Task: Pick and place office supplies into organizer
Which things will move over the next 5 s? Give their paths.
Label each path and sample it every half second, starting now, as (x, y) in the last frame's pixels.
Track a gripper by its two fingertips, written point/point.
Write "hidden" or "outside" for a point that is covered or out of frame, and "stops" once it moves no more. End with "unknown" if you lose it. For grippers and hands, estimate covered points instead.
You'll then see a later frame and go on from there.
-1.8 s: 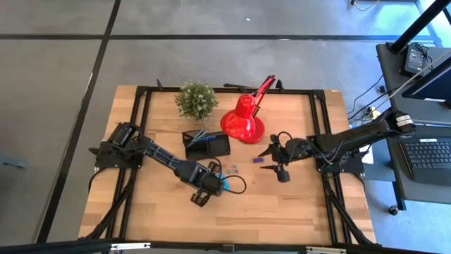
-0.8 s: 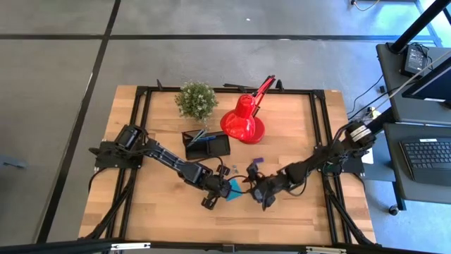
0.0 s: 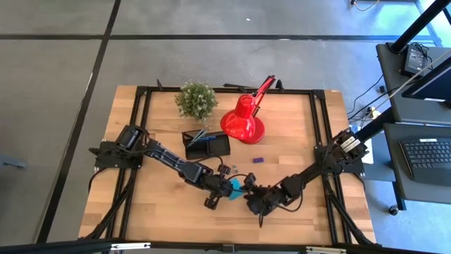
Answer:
robot's left gripper: (226, 190)/(226, 190) (229, 191)/(229, 191) (229, 192)/(229, 192) (229, 192)/(229, 192) (229, 192)/(229, 192) (229, 193)/(228, 194) (229, 192)/(229, 193) (229, 187)/(227, 193) (224, 186)/(223, 194) (222, 183)/(222, 191) (223, 178)/(224, 185)
robot's right gripper: (244, 197)/(240, 190) (243, 193)/(239, 185) (242, 189)/(239, 182) (240, 190)/(238, 183) (239, 189)/(238, 185) (240, 188)/(238, 186) (239, 187)/(239, 186) (239, 187)/(238, 186) (236, 185)/(236, 184) (233, 185)/(232, 183) (232, 183)/(232, 183)

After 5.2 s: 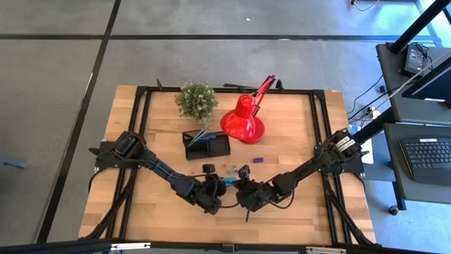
blue sticky note pad: (228, 185) (228, 184) (228, 175) (224, 160) (220, 147) stops
robot's left gripper: (224, 178)/(224, 183) (224, 181)/(224, 181) (224, 178)/(224, 178) (220, 158)/(220, 159) (216, 143)/(216, 144) (213, 141)/(213, 141) (215, 140)/(214, 140) (216, 139)/(214, 141) (218, 140)/(216, 143) (214, 143)/(212, 146) (213, 143)/(211, 146)
robot's right gripper: (232, 184)/(232, 184) (233, 184)/(233, 183) (239, 185)/(238, 178) (255, 179)/(254, 171) (257, 165)/(258, 157) (257, 160)/(258, 152) stops

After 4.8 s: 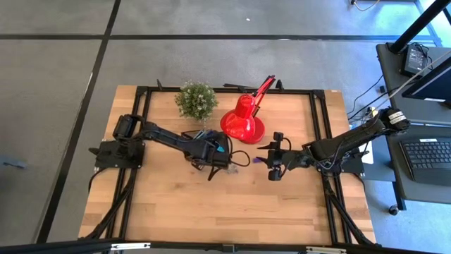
robot's left gripper: (213, 145)/(211, 148) (212, 139)/(210, 143) (212, 138)/(210, 141) (220, 149)/(219, 153) (225, 165)/(224, 170) (221, 172)/(221, 177) stops
robot's right gripper: (257, 157)/(257, 149) (257, 157)/(258, 149) (257, 157)/(257, 149) (257, 157)/(258, 149) (258, 165)/(258, 157) (259, 167)/(258, 159) (258, 167)/(257, 159) (260, 157)/(260, 150) (259, 160)/(258, 153) (259, 163)/(259, 157) (258, 163)/(258, 158)

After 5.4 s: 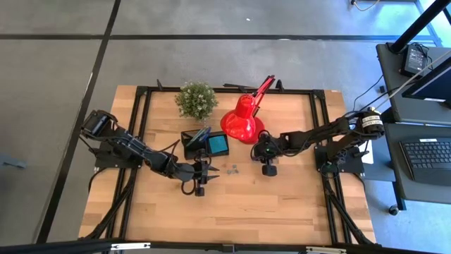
purple eraser: (258, 160) (247, 165) (236, 169) (231, 172) (229, 170) (227, 168) (226, 169) stops
robot's left gripper: (220, 171)/(220, 176) (220, 174)/(220, 179) (213, 172)/(213, 176) (214, 169)/(213, 173) (220, 168)/(218, 171) (222, 165)/(220, 168) stops
robot's right gripper: (258, 162)/(258, 160) (251, 165)/(251, 163) (233, 169)/(232, 167) (232, 174)/(232, 172) (230, 172)/(230, 170) (229, 171)/(229, 168) (227, 169)/(227, 167) (224, 170)/(224, 168) stops

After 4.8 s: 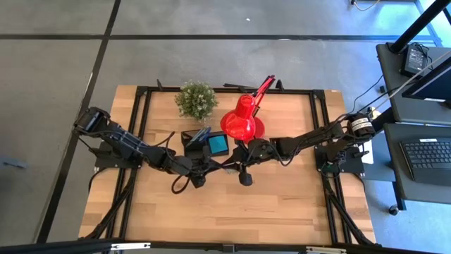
robot's left gripper: (222, 166)/(221, 167) (222, 167)/(221, 167) (222, 166)/(221, 167) (216, 155)/(216, 155) (202, 153)/(202, 153) (196, 151)/(196, 152) (196, 152)/(196, 153) (195, 150)/(196, 153) (198, 150)/(198, 154) (203, 168)/(203, 173) (204, 168)/(204, 172)
robot's right gripper: (223, 168)/(222, 166) (223, 168)/(222, 166) (226, 173)/(225, 167) (244, 174)/(242, 165) stops

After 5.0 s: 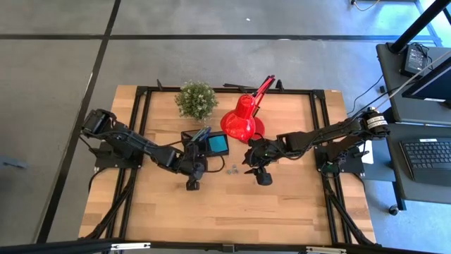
robot's left gripper: (204, 168)/(204, 172) (204, 169)/(204, 174) (204, 169)/(204, 173) (204, 171)/(204, 171) (203, 170)/(203, 170) (198, 155)/(198, 155) (196, 150)/(196, 151) (196, 150)/(196, 152) (200, 161)/(201, 165) (206, 175)/(207, 179) (210, 180)/(212, 185)
robot's right gripper: (245, 173)/(243, 165) (244, 173)/(242, 165) (245, 174)/(242, 165) (244, 174)/(242, 165) (244, 173)/(242, 165) (244, 173)/(242, 165) (245, 173)/(242, 165) (245, 173)/(242, 165) (251, 174)/(249, 166) (256, 156)/(254, 148) (261, 151)/(260, 143)

